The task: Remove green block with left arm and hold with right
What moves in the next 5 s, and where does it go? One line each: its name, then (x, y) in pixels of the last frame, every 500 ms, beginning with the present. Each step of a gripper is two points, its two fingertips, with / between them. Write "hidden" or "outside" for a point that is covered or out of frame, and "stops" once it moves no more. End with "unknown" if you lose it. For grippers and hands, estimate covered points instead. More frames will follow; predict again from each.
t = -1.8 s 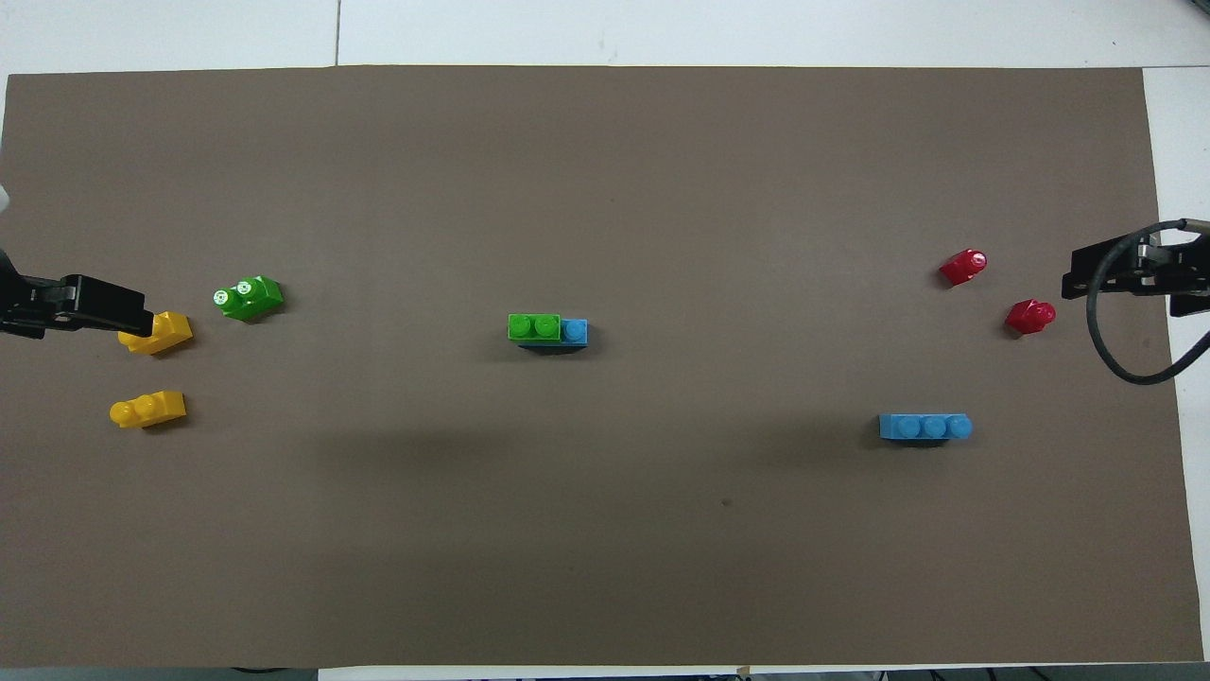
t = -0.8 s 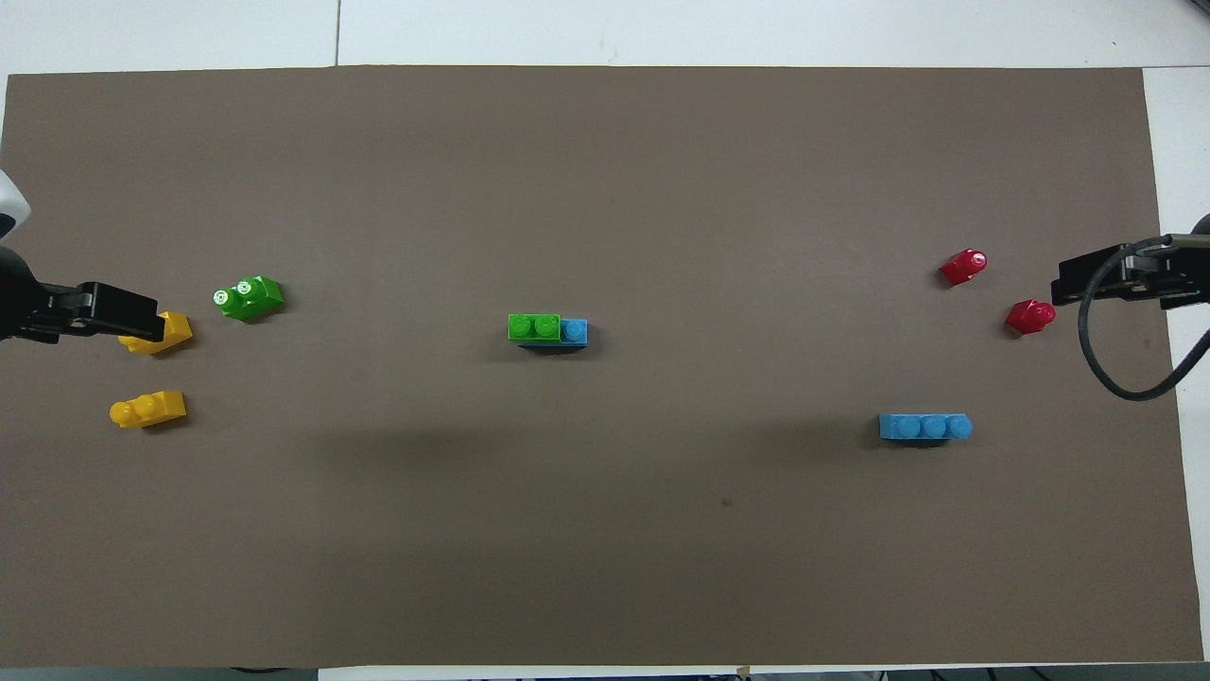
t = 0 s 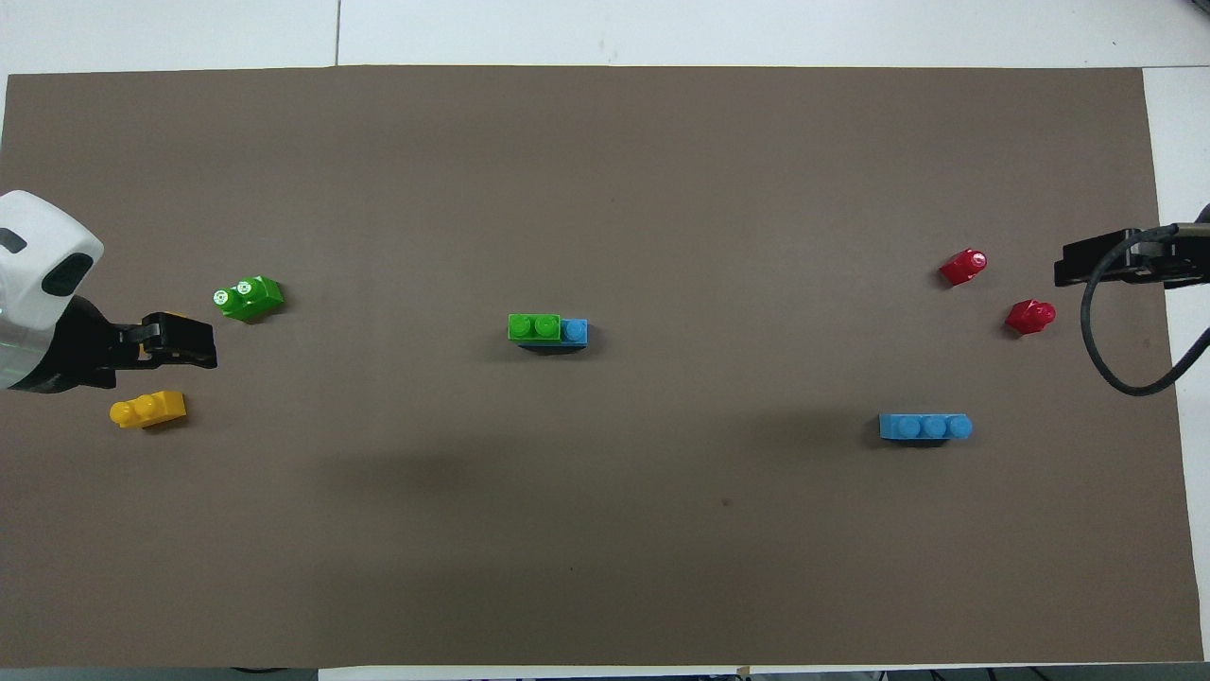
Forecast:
robot's left gripper: (206, 355)/(111, 375) (272, 341)/(189, 393) (321, 329)/(248, 394) (338, 298)/(302, 384) (399, 296)/(382, 381) (463, 290)/(451, 371) (491, 264)/(481, 341) (496, 270)/(492, 345) (499, 268)/(498, 341) (509, 287)/(507, 357) (521, 301)/(519, 370)
robot's right gripper: (1167, 275)/(1064, 273) (1122, 287)/(1024, 264) (971, 326)/(906, 254) (855, 324)/(820, 237) (785, 335)/(761, 253) (717, 329)/(702, 249) (654, 340)/(641, 266) (618, 346)/(607, 274) (595, 353)/(586, 284) (580, 363)/(572, 296) (581, 367)/(572, 300)

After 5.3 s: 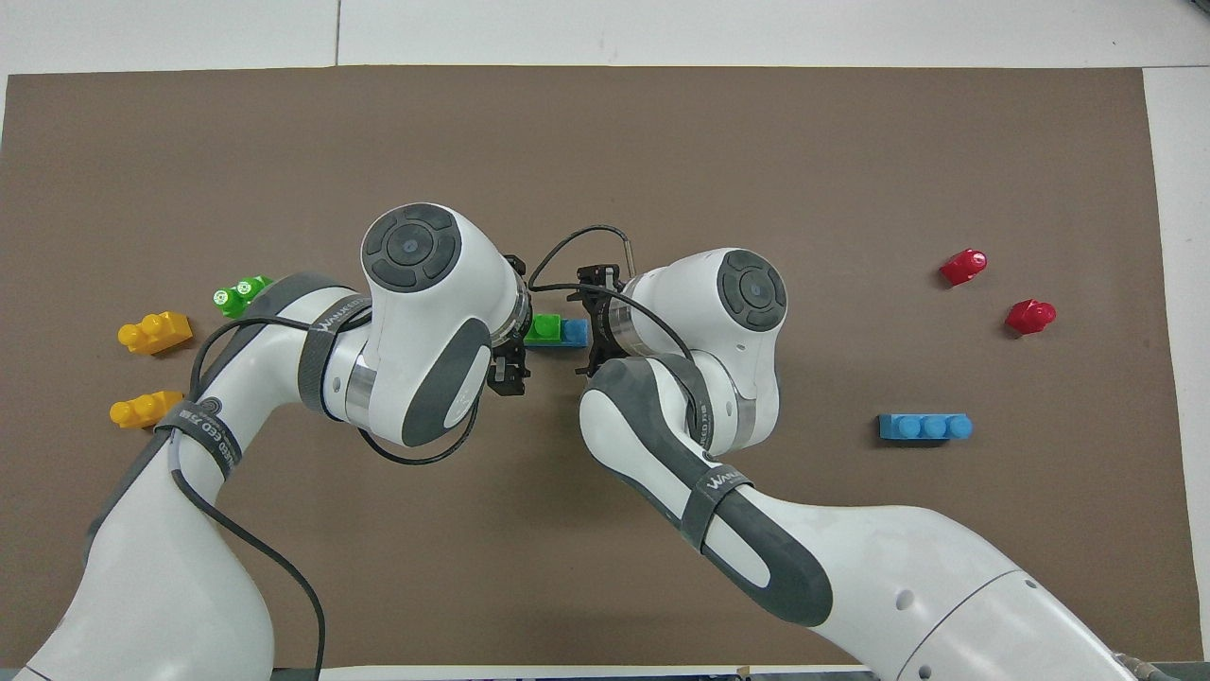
green block: (535, 329) (535, 329) (535, 329) (535, 332) (535, 342) (537, 338) (539, 330) (518, 319) (464, 323) (315, 379) (234, 392)
long blue block: (548, 333) (548, 333) (548, 333) (548, 335) (547, 342) (549, 338) (552, 332) (550, 330) (550, 333) (554, 307) (663, 235)
robot's left gripper: (521, 299)/(521, 368) (518, 298)/(519, 367) (520, 296)/(522, 364) (520, 296)/(523, 363) (521, 298)/(524, 360) (526, 315)/(528, 349) (528, 319)/(529, 344) (506, 297)/(508, 323) (452, 306)/(448, 333) (317, 360)/(296, 383) (246, 369)/(218, 380)
robot's right gripper: (581, 366)/(573, 300) (581, 369)/(573, 304) (581, 369)/(574, 308) (580, 356)/(576, 322) (580, 350)/(577, 326) (583, 343)/(581, 319) (585, 341)/(582, 317) (583, 340)/(581, 316) (583, 341)/(581, 317) (587, 313)/(584, 288) (702, 241)/(698, 214)

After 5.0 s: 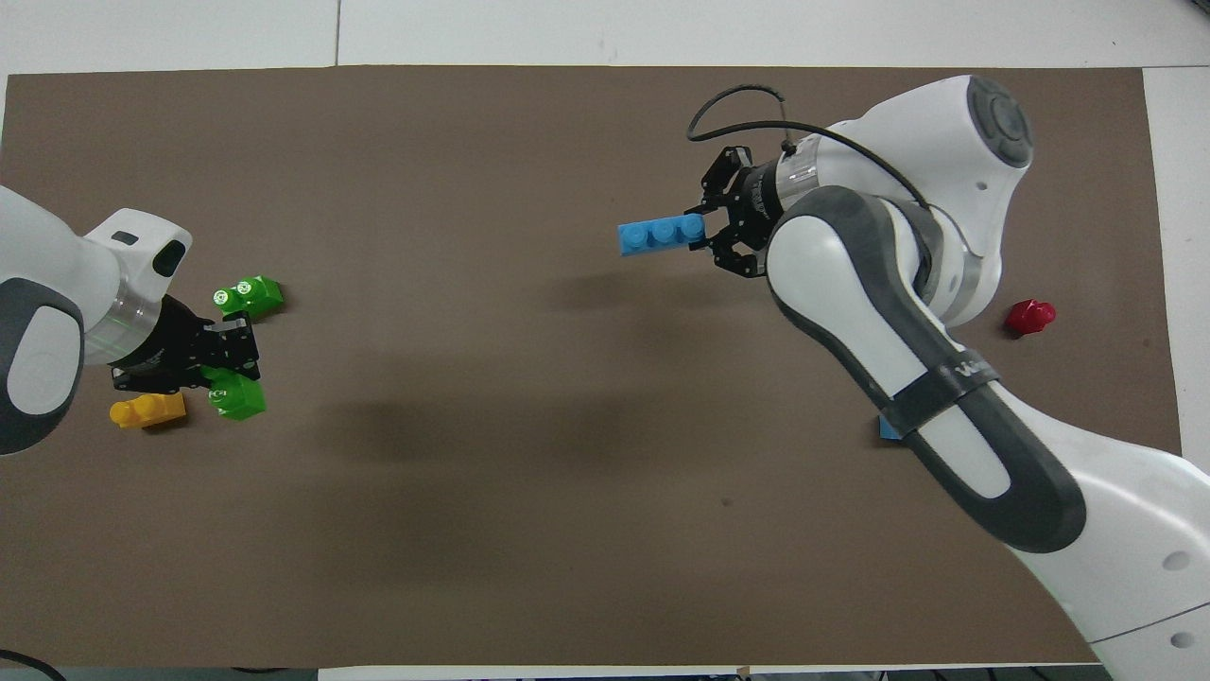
green block: (234, 392) (202, 390) (211, 405) (238, 408) (253, 410) stops
long blue block: (662, 235) (808, 252) (862, 290) (882, 309) (875, 316) stops
robot's left gripper: (247, 369)/(219, 380) (219, 367)/(191, 368) (224, 387)/(198, 388) (251, 391)/(226, 394) (266, 392)/(241, 397) (269, 396)/(244, 402) (285, 389)/(218, 403) (264, 343)/(189, 358) (203, 334)/(110, 350) (173, 329)/(71, 347) (193, 305)/(95, 321)
robot's right gripper: (701, 242)/(697, 214) (844, 256)/(839, 231) (889, 299)/(883, 274) (911, 318)/(906, 294) (900, 322)/(895, 299) (901, 336)/(891, 293) (909, 335)/(891, 269) (991, 291)/(951, 223) (1041, 287)/(959, 254) (1090, 297)/(990, 294) (1098, 297)/(997, 296)

